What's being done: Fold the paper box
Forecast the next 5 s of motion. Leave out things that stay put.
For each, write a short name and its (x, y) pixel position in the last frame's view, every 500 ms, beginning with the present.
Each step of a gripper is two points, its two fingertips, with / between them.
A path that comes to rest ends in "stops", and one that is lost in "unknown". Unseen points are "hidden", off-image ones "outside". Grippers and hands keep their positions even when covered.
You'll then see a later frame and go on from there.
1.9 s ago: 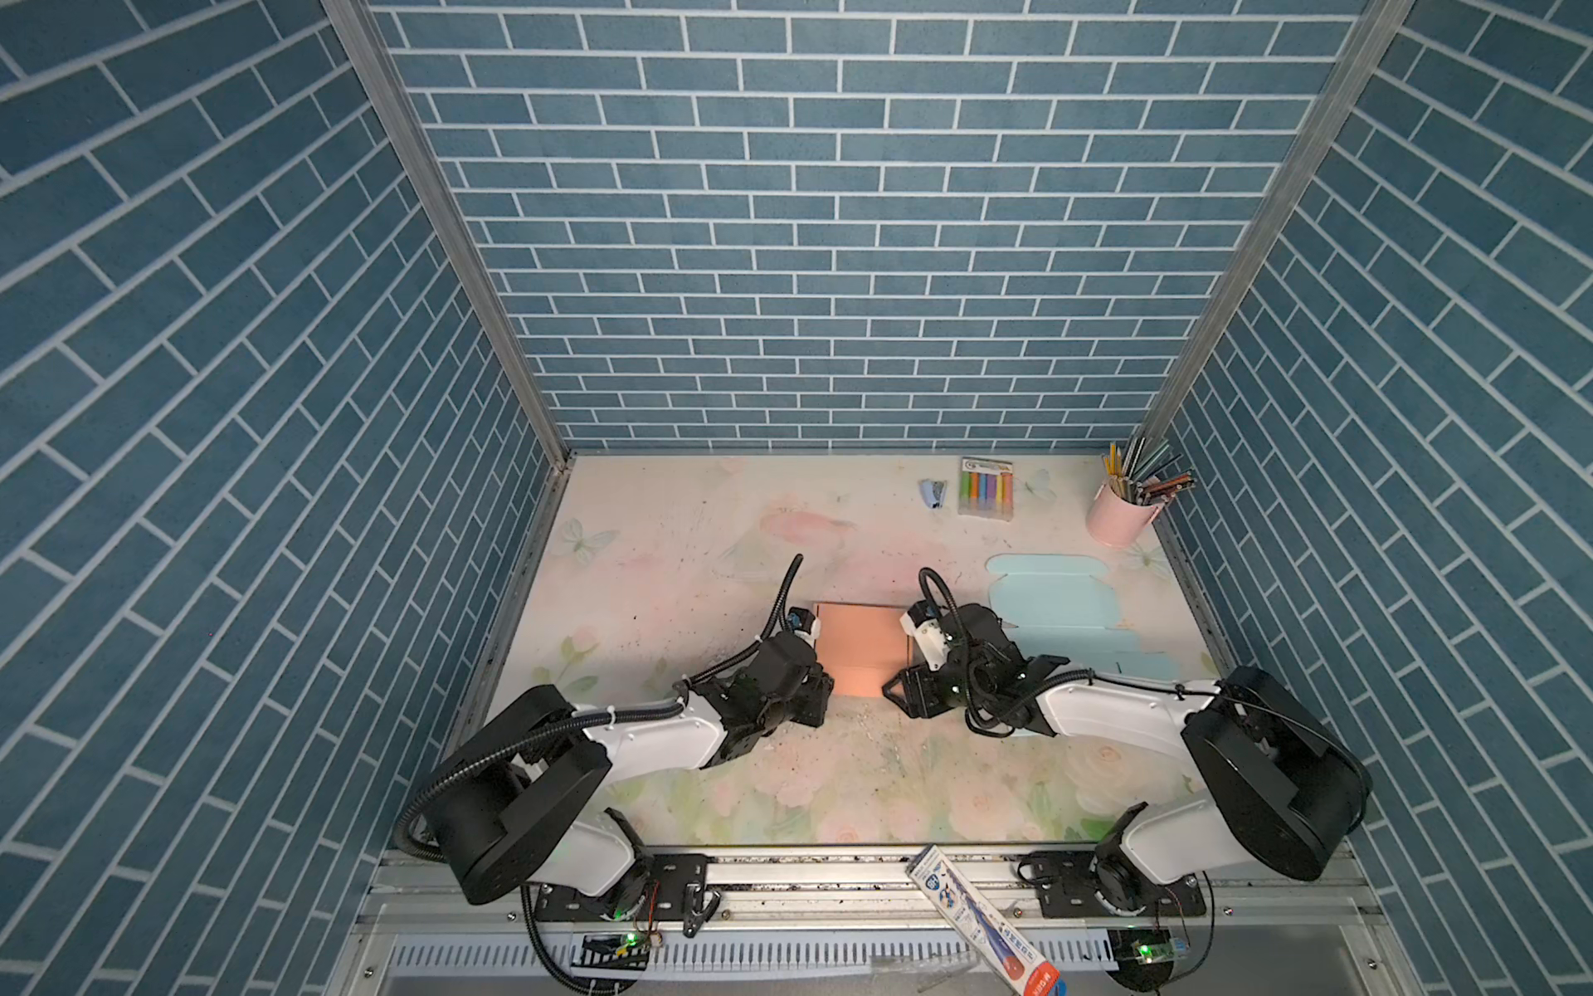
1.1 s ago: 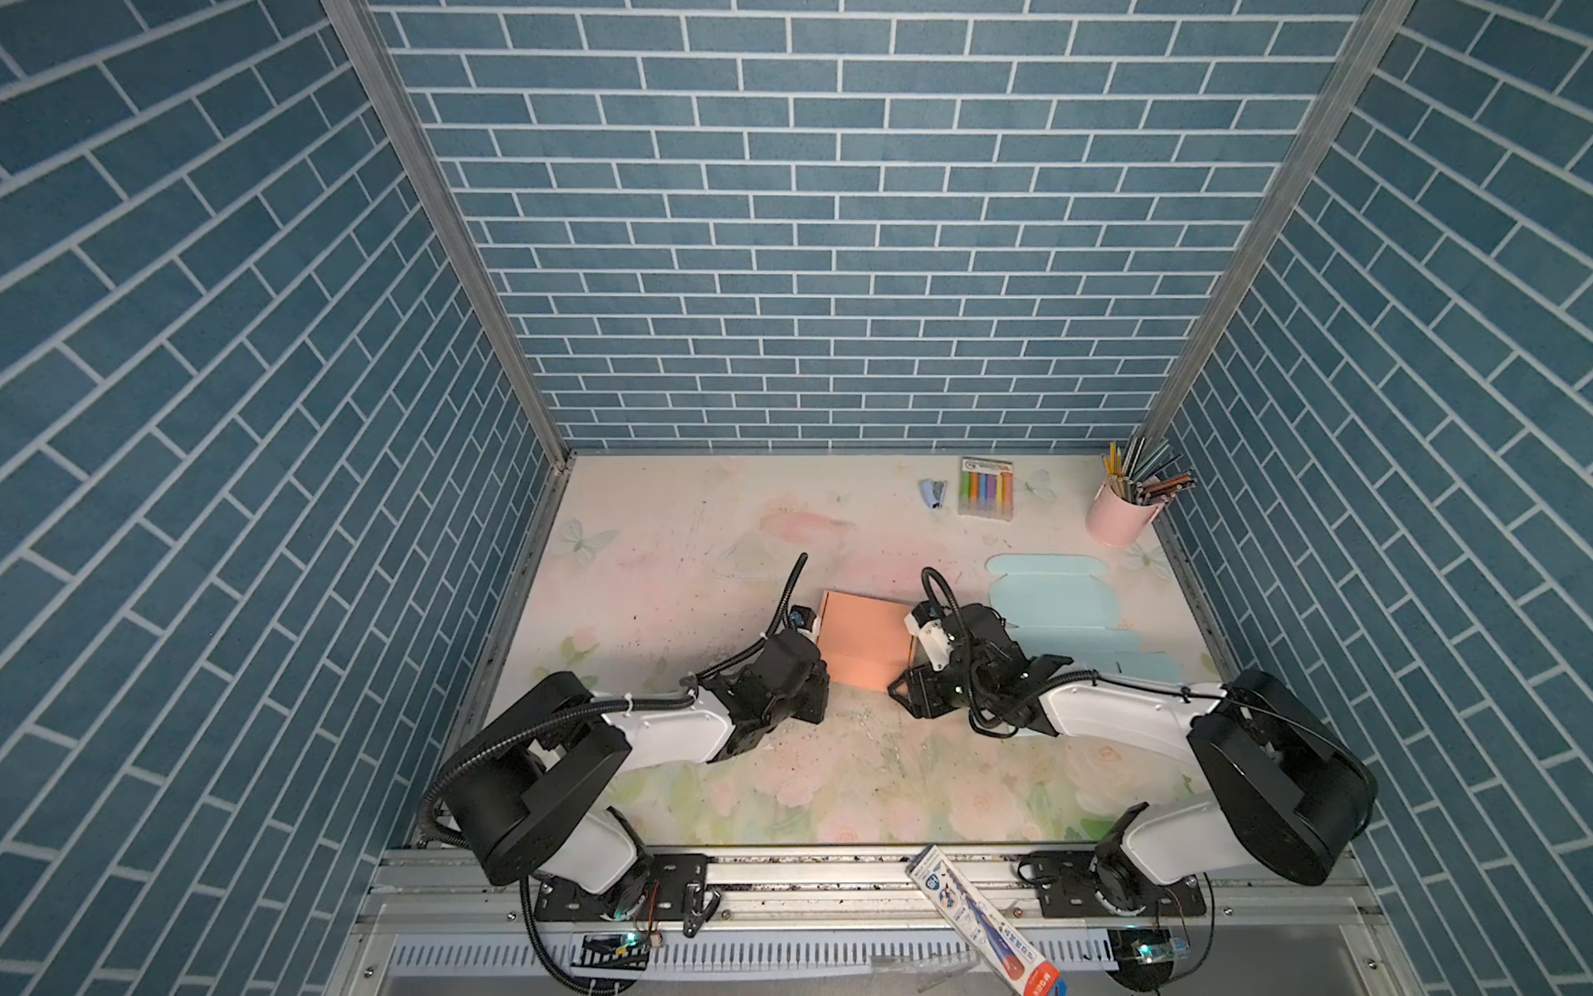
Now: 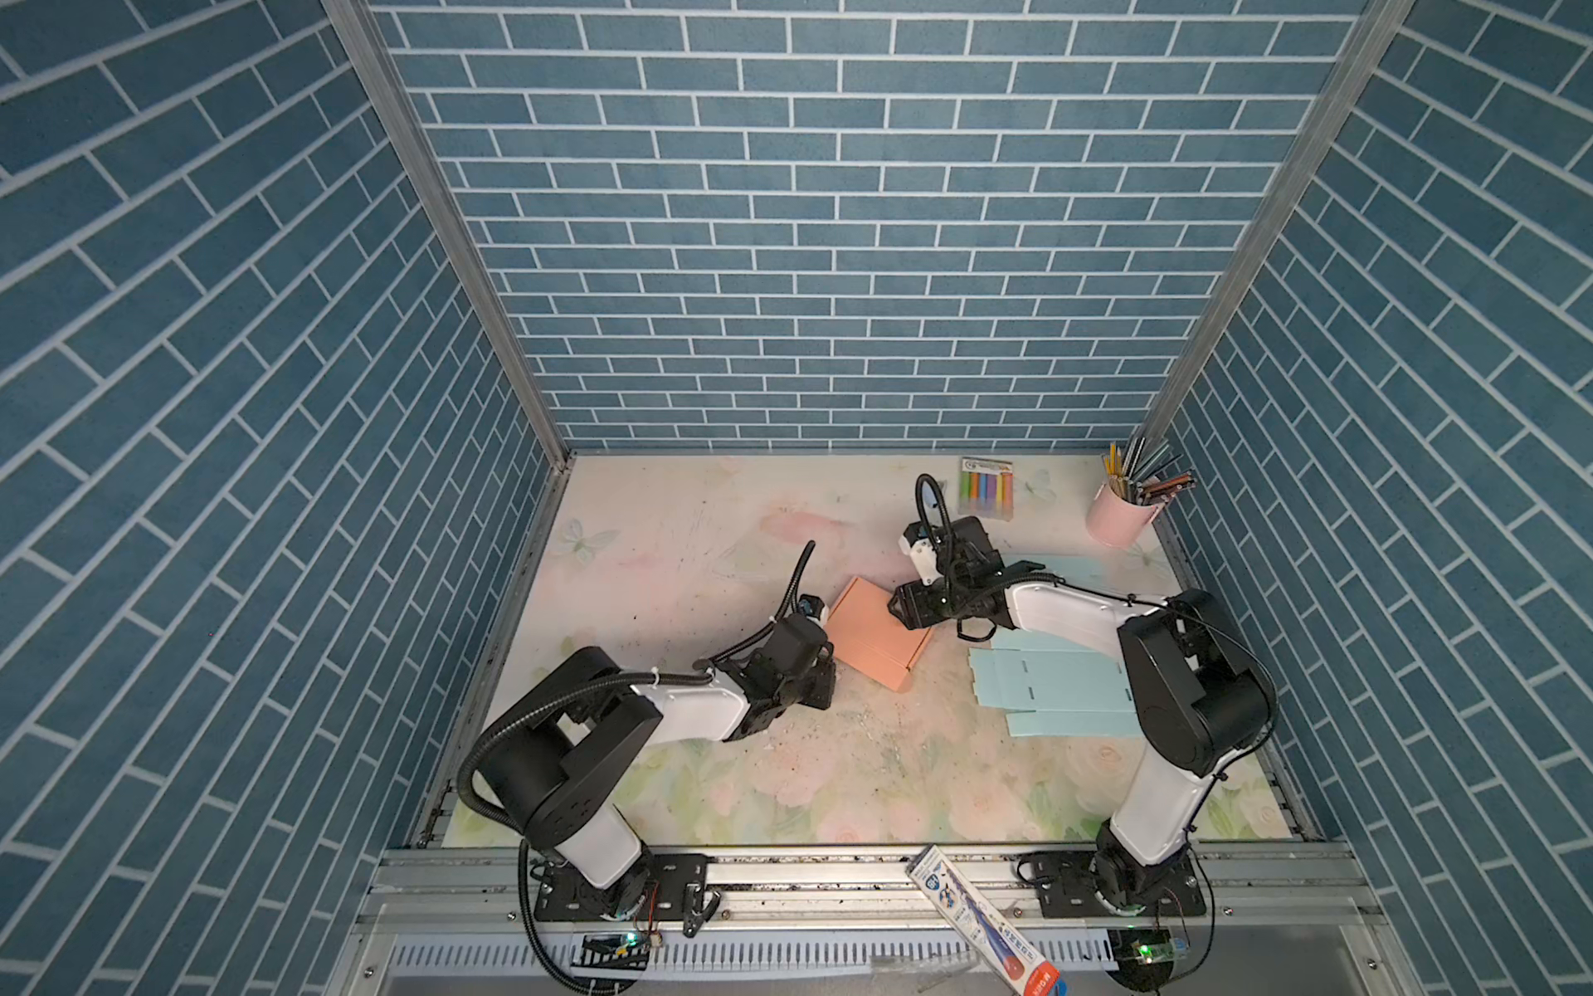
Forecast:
robot's left gripper: (815, 666)/(832, 670) (787, 642)/(812, 647) (803, 609)/(834, 615) (824, 588)/(853, 594) (830, 605)/(848, 608) (831, 630)/(845, 633) (812, 652)/(841, 657) (806, 679)/(841, 689) (819, 698)/(845, 704) (832, 697)/(855, 702) (834, 697)/(857, 702)
robot's right gripper: (891, 607)/(920, 598) (907, 607)/(937, 599) (914, 624)/(947, 618) (914, 632)/(948, 634) (906, 638)/(934, 640) (894, 645)/(923, 644) (894, 660)/(932, 657) (911, 668)/(950, 663) (902, 692)/(940, 687) (896, 700)/(930, 694) (895, 701)/(929, 694)

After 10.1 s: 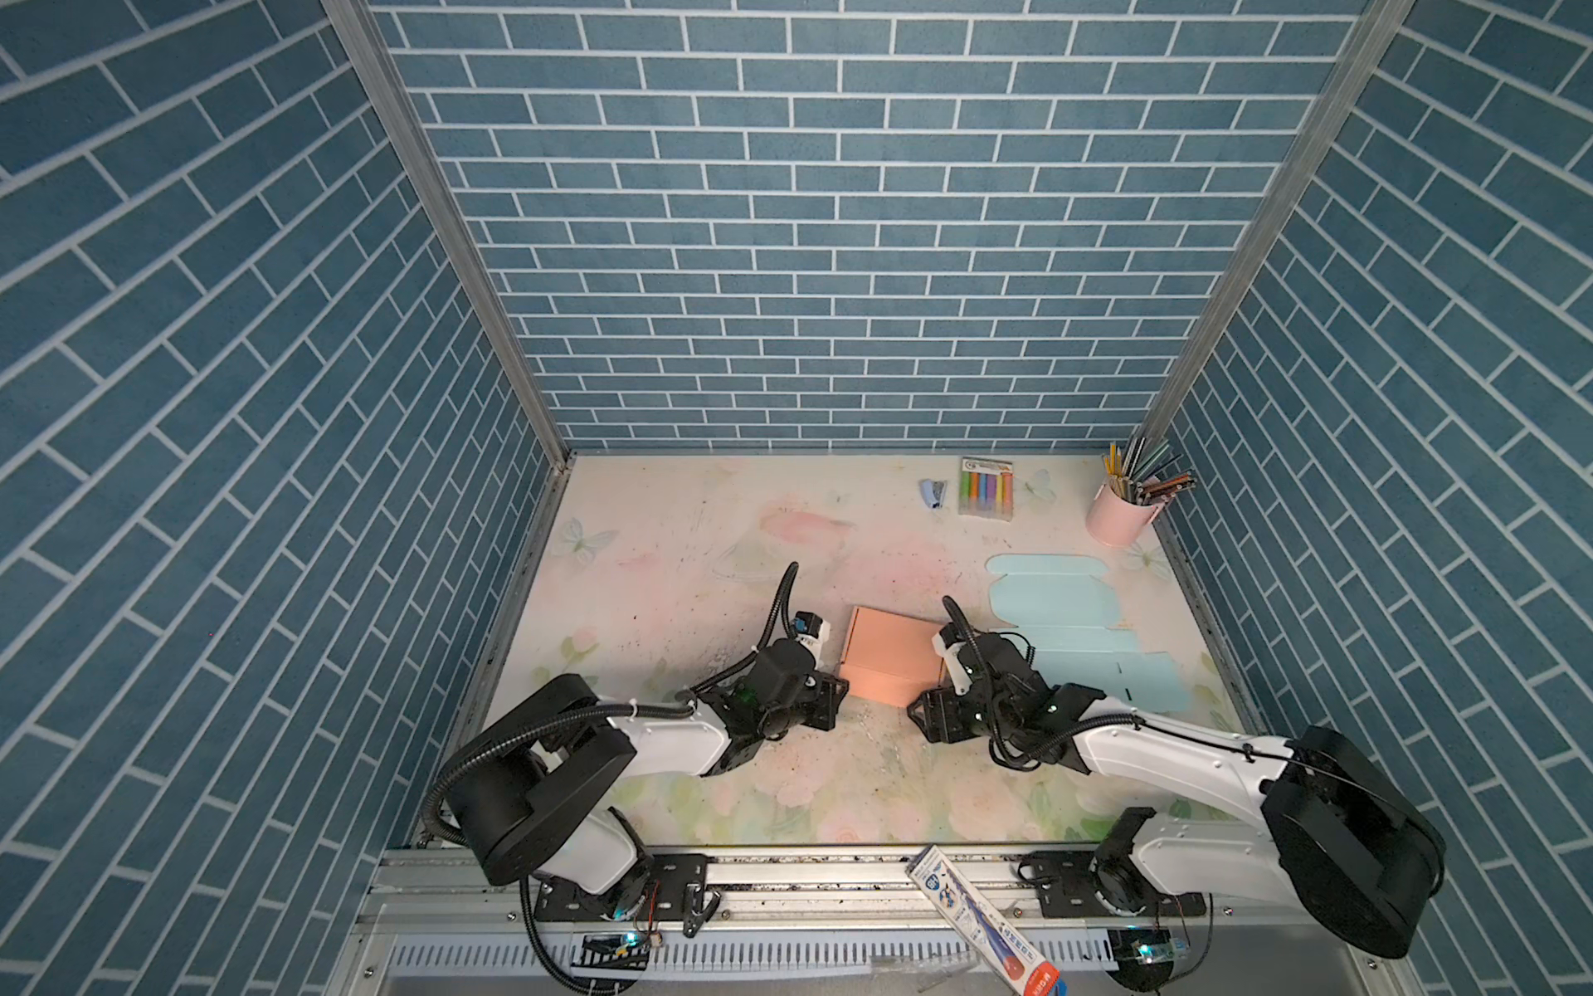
robot's right gripper: (911, 710)/(947, 703) (926, 644)/(966, 638) (920, 634)/(961, 627) (909, 617)/(949, 608) (903, 627)/(939, 617) stops

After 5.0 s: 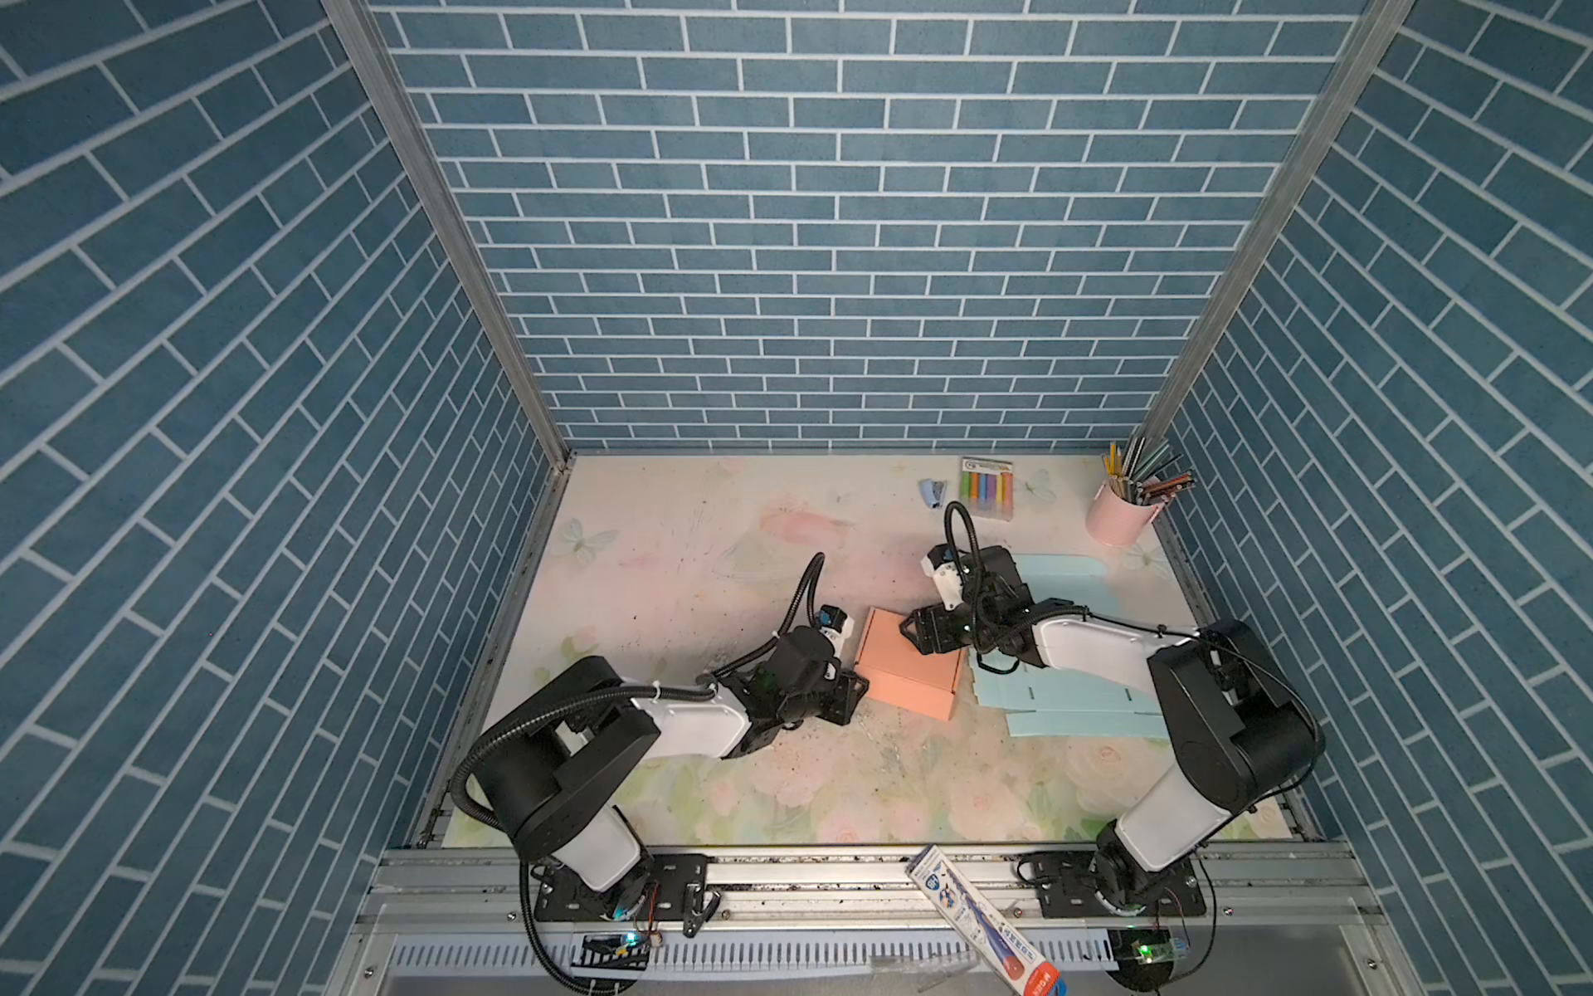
robot's left gripper: (852, 681)/(867, 685) (848, 678)/(862, 682) (848, 677)/(862, 682) (845, 667)/(863, 674) (845, 628)/(873, 635) (856, 623)/(877, 628) (849, 633)/(868, 637) (844, 640)/(863, 644) (852, 648)/(872, 652) (855, 661)/(875, 665) (860, 675)/(880, 680)
robot's right gripper: (902, 630)/(937, 620) (901, 632)/(935, 622) (916, 638)/(956, 626) (942, 679)/(982, 673) (941, 680)/(979, 680) (922, 650)/(954, 647) (932, 656)/(970, 650) (930, 683)/(967, 677) (919, 698)/(955, 691) stops

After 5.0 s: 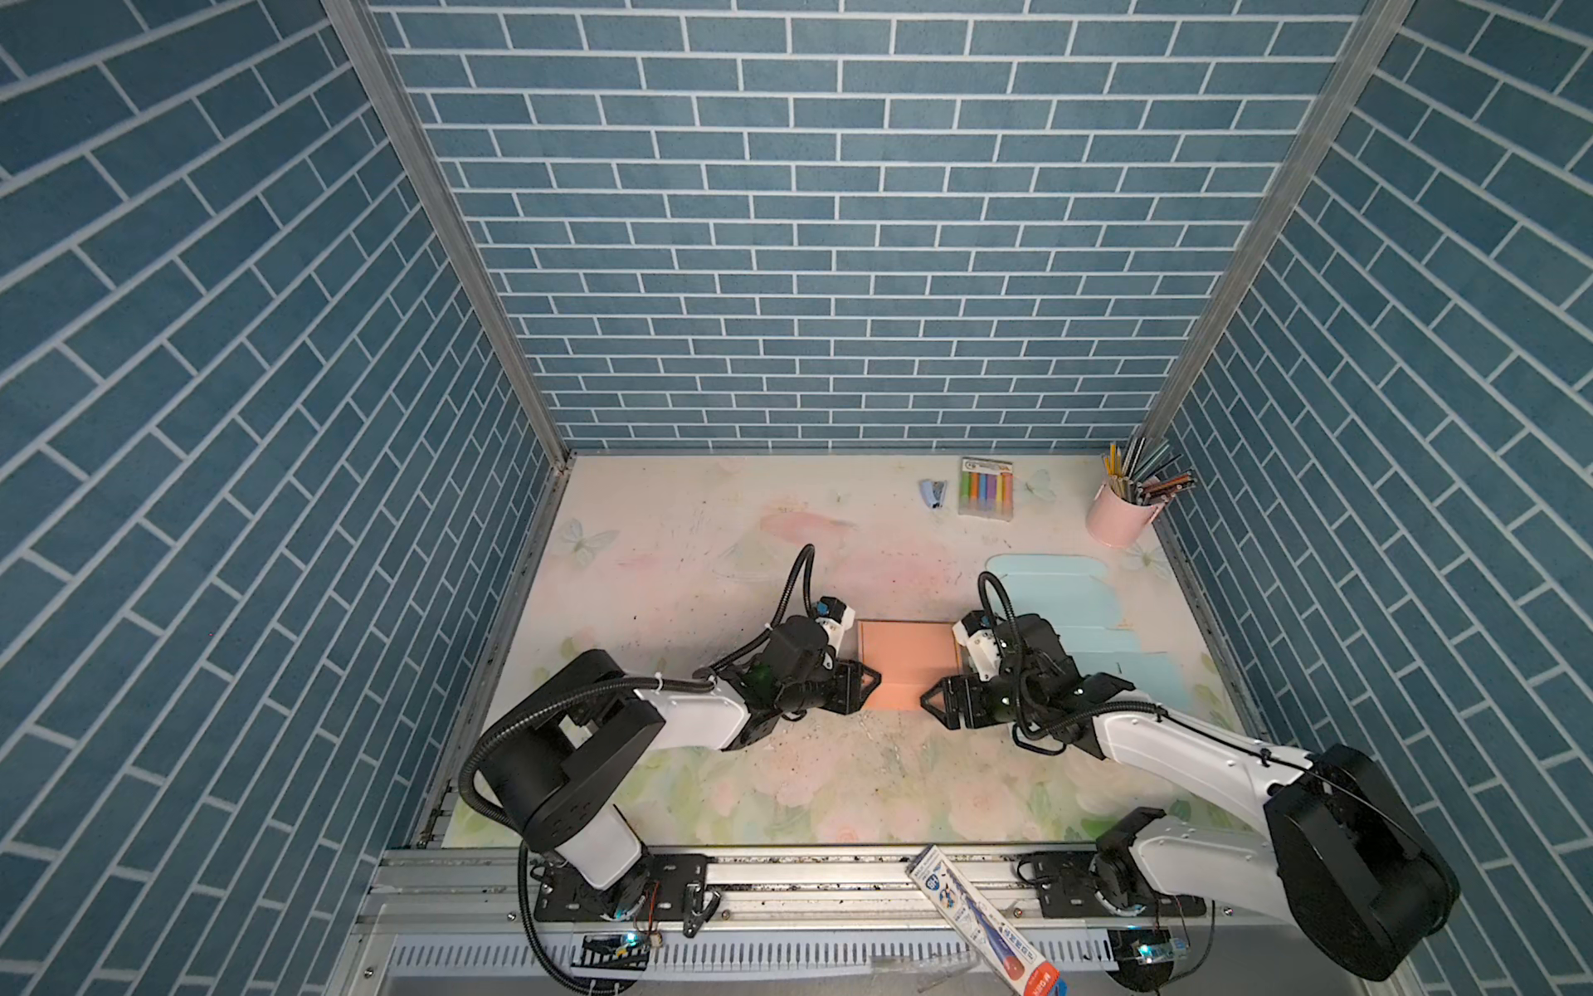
salmon paper box: (908, 665) (904, 670) (908, 668) (911, 666) (902, 673) (896, 677) (896, 677) (889, 675) (880, 672) stops
robot's left gripper: (860, 675)/(880, 680) (841, 696)/(875, 703) (861, 696)/(890, 704) (863, 694)/(891, 702) (851, 709)/(879, 717) (837, 721)/(866, 729) (829, 661)/(857, 668) stops
robot's right gripper: (922, 702)/(961, 697) (922, 710)/(961, 706) (918, 714)/(957, 708) (918, 721)/(958, 714) (914, 721)/(954, 713) (922, 718)/(963, 713) (916, 676)/(955, 674) (898, 664)/(931, 659) (903, 673)/(942, 666) (896, 706)/(933, 695) (897, 705)/(932, 694)

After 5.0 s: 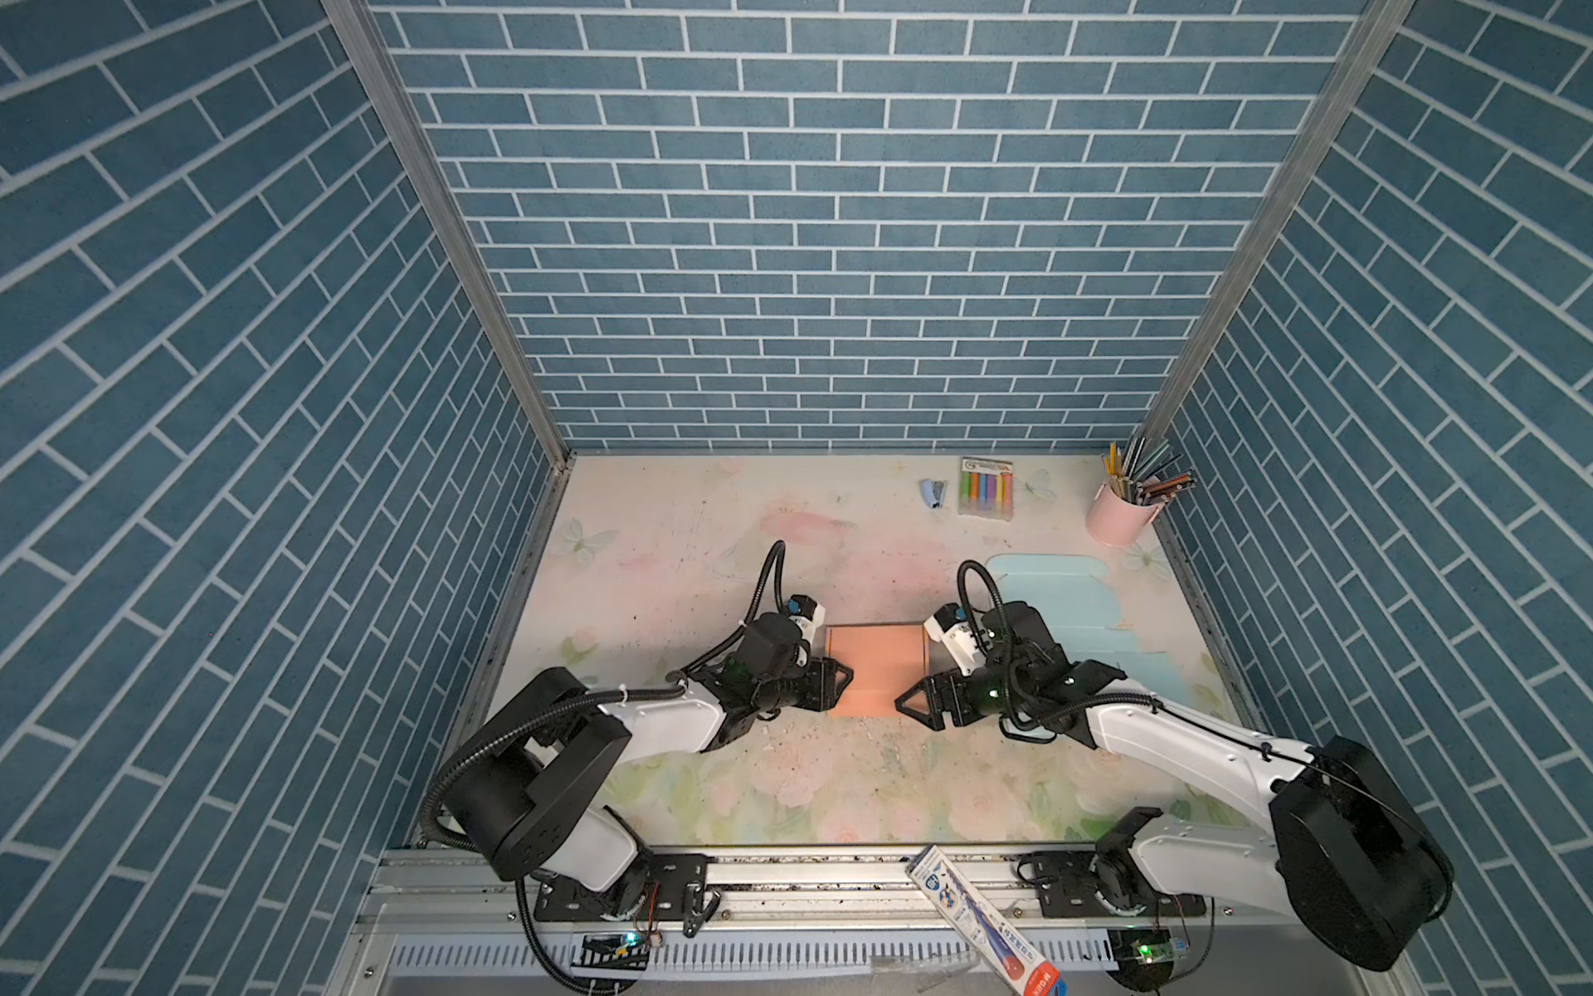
robot's left gripper: (828, 672)/(852, 676) (808, 671)/(842, 680) (851, 718)/(891, 764) (861, 691)/(891, 735) (858, 673)/(884, 716) (862, 657)/(896, 700) (844, 651)/(893, 685) (813, 658)/(857, 673) (812, 693)/(850, 706) (821, 701)/(849, 709) (823, 705)/(845, 712)
robot's right gripper: (897, 705)/(932, 693) (922, 684)/(961, 680) (898, 617)/(937, 611) (890, 631)/(925, 626) (882, 636)/(914, 628) (878, 632)/(910, 622) (887, 634)/(926, 622) (921, 664)/(962, 653) (900, 713)/(935, 706) (887, 715)/(920, 709) (888, 714)/(921, 708)

